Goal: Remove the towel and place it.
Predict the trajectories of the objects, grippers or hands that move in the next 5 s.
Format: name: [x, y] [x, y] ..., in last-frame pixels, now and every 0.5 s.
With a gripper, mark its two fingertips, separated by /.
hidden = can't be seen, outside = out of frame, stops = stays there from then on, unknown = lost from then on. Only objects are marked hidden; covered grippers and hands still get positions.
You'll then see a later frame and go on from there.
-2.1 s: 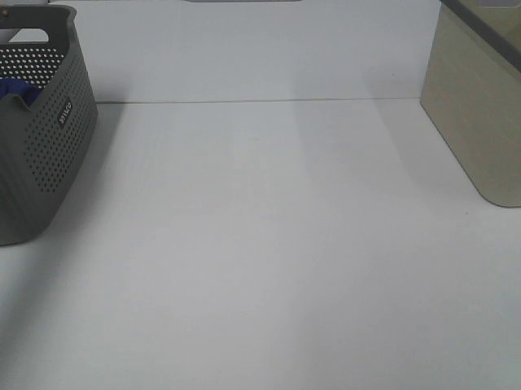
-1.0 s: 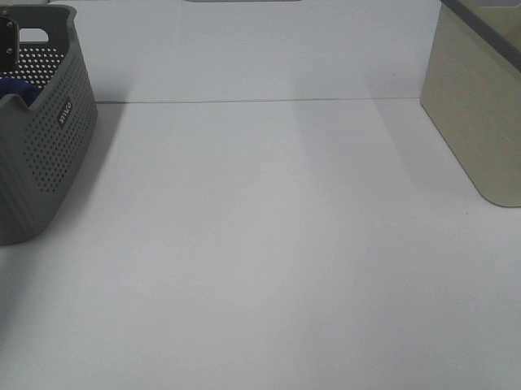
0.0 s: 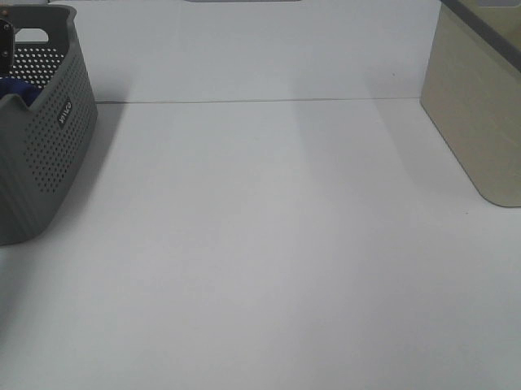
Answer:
blue towel: [18, 91] [17, 86] [15, 79] [35, 74] [71, 73] [107, 72] [132, 66] [143, 65] [140, 65] [142, 67] [145, 67]
right gripper: outside outside outside outside outside [431, 169]/[472, 135] [360, 94]/[373, 76] [262, 79]/[281, 66] [190, 96]/[216, 75] [184, 119]/[195, 110] [208, 117]/[211, 114]

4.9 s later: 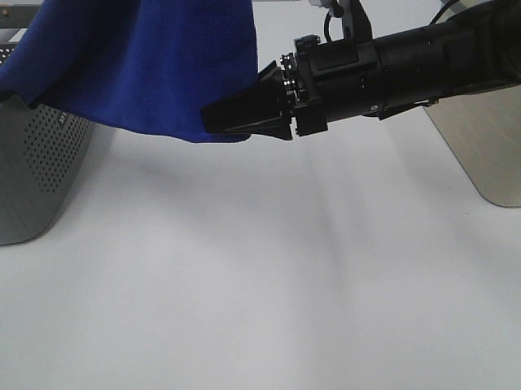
blue towel: [144, 67] [146, 67] [158, 60] [170, 53] [192, 42] [276, 86] [299, 92] [290, 79] [271, 78] [257, 73] [259, 60]
right gripper: [203, 119]/[206, 116] [223, 110]/[226, 106] [247, 90]/[250, 86] [272, 69]/[275, 65] outside outside outside outside outside outside outside

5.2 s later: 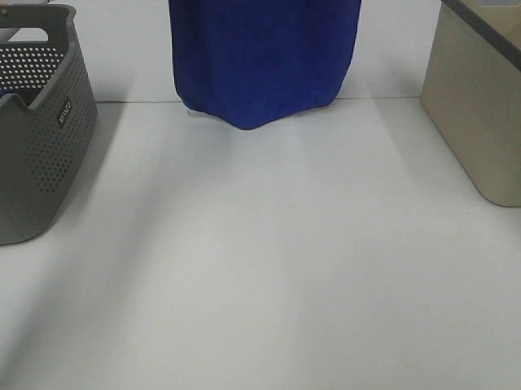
blue towel: [262, 55] [277, 61] [276, 64] [265, 65] [261, 76] [258, 85] [245, 97] [253, 133] [255, 210] [258, 271] [259, 271]
left gripper: outside outside outside outside outside outside outside [26, 98]/[30, 90] [28, 259]/[32, 253] [29, 388]/[34, 383] outside
right gripper: outside outside outside outside outside outside outside [483, 67]/[486, 75] [473, 243]/[478, 249] [466, 383]/[471, 388] outside

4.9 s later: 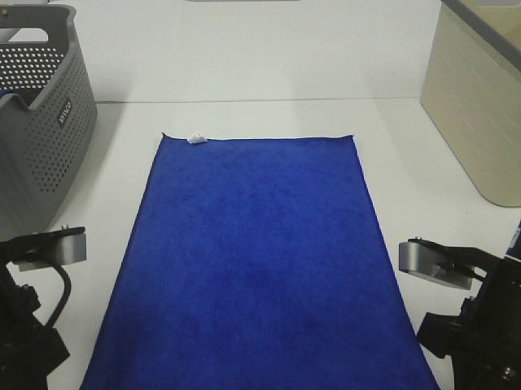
left gripper: outside outside outside outside outside [50, 321]/[99, 328] [53, 259]/[104, 266] [53, 140]/[111, 146] [73, 91]/[131, 97] [119, 102]/[168, 107] [145, 126]/[189, 126]
right gripper: outside outside outside outside outside [388, 299]/[435, 297] [390, 231]/[440, 229] [404, 119]/[458, 117] [418, 79]/[473, 80] [396, 88]/[443, 95] [367, 120]/[406, 125]

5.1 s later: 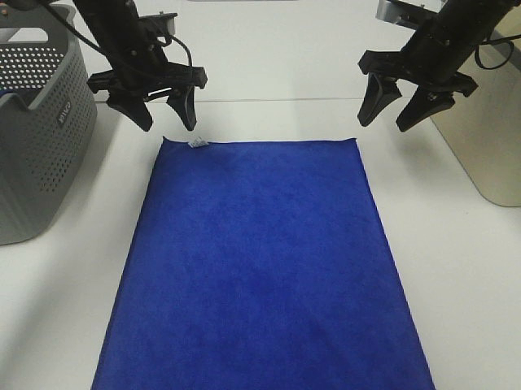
blue towel: [261, 275] [261, 275] [261, 275] [261, 275] [261, 275] [262, 275] [264, 275] [265, 275] [265, 271] [260, 259] [256, 249]
left gripper: [147, 130]/[191, 129] [143, 154]/[184, 146] [141, 157]/[181, 149] [139, 159]/[178, 151] [138, 160]/[175, 154] [144, 163]/[181, 158] [173, 161]/[205, 158] [186, 161]/[191, 160] [186, 146]/[190, 144] [194, 114]/[198, 111] [200, 85]/[205, 82]
right gripper: [363, 125]/[401, 130] [350, 123]/[385, 127] [346, 133]/[380, 137] [343, 144]/[376, 149] [340, 155]/[371, 160] [338, 155]/[366, 159] [339, 156]/[359, 157] [349, 157]/[353, 159] [352, 144]/[355, 145] [349, 111]/[352, 114] [347, 82]/[350, 86]

